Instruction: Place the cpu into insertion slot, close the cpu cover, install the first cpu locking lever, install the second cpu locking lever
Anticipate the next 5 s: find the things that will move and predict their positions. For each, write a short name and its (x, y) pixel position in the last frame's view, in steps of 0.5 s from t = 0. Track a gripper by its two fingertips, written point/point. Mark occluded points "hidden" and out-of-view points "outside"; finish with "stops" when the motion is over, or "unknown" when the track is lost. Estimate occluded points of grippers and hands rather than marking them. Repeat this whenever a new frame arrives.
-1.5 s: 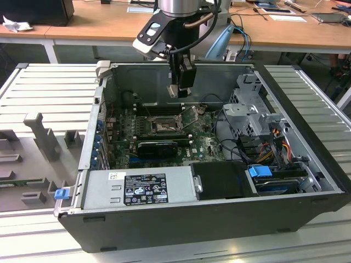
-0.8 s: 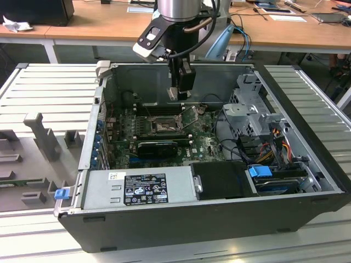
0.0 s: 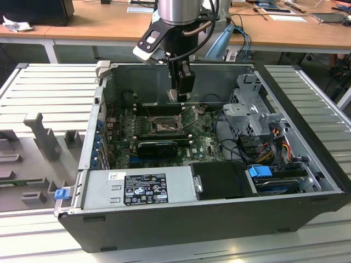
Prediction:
silver CPU chip: (179, 95) (178, 99) (178, 102) (178, 106) (177, 108) (176, 111) (175, 113) (174, 115) (173, 116) stops
gripper: (181, 102)/(177, 91) (181, 104)/(176, 93) (181, 106)/(176, 95) (179, 111)/(177, 100) (179, 114)/(177, 103) (178, 117)/(176, 106) (176, 121)/(174, 110) (174, 123)/(172, 112) stops

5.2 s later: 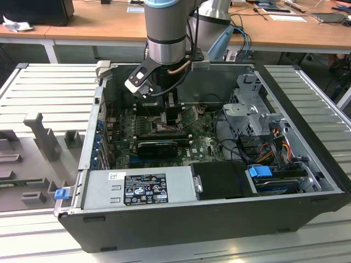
silver CPU chip: (171, 118) (170, 119) (168, 121) (167, 122) (166, 123) stops
gripper: (171, 125)/(169, 114) (169, 126)/(168, 114) (167, 127)/(166, 116) (166, 129)/(165, 118) (166, 130)/(165, 119) (166, 131)/(165, 120) (166, 131)/(165, 121) (166, 132)/(165, 120) (166, 131)/(165, 118) (166, 128)/(165, 120) (166, 124)/(165, 123)

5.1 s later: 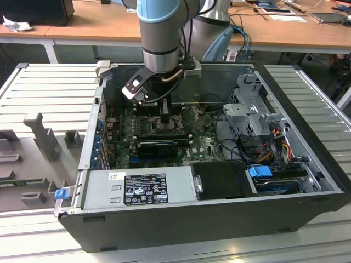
gripper: (165, 123)/(165, 123) (165, 122)/(165, 122) (166, 121)/(166, 121) (169, 121)/(169, 121) (170, 120)/(170, 120) (170, 118)/(170, 118) (170, 117)/(170, 117) (171, 117)/(171, 117) (171, 116)/(171, 116) (172, 114)/(172, 114) (172, 112)/(172, 112)

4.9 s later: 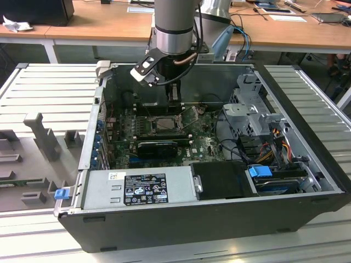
gripper: (172, 112)/(172, 112) (173, 112)/(173, 112) (173, 111)/(173, 111) (174, 109)/(174, 109) (175, 108)/(175, 108) (178, 108)/(178, 108) (180, 108)/(180, 108) (182, 108)/(182, 108) (184, 108)/(184, 108) stops

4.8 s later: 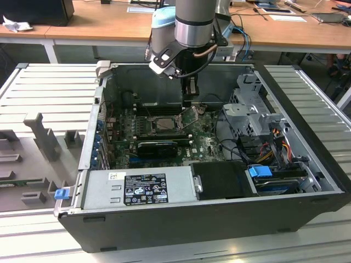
gripper: (186, 107)/(186, 107) (188, 107)/(188, 107) (192, 107)/(192, 107) (194, 107)/(194, 107) (196, 107)/(196, 107) (199, 107)/(199, 107) (202, 107)/(202, 106) (205, 107)/(205, 106) (205, 108)/(205, 107) stops

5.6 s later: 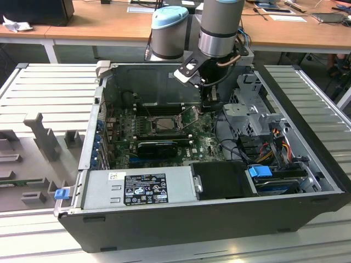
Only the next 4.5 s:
gripper: (204, 113)/(204, 113) (203, 114)/(203, 114) (201, 114)/(201, 114) (201, 114)/(201, 114) (199, 114)/(199, 114) (198, 114)/(198, 114) stops

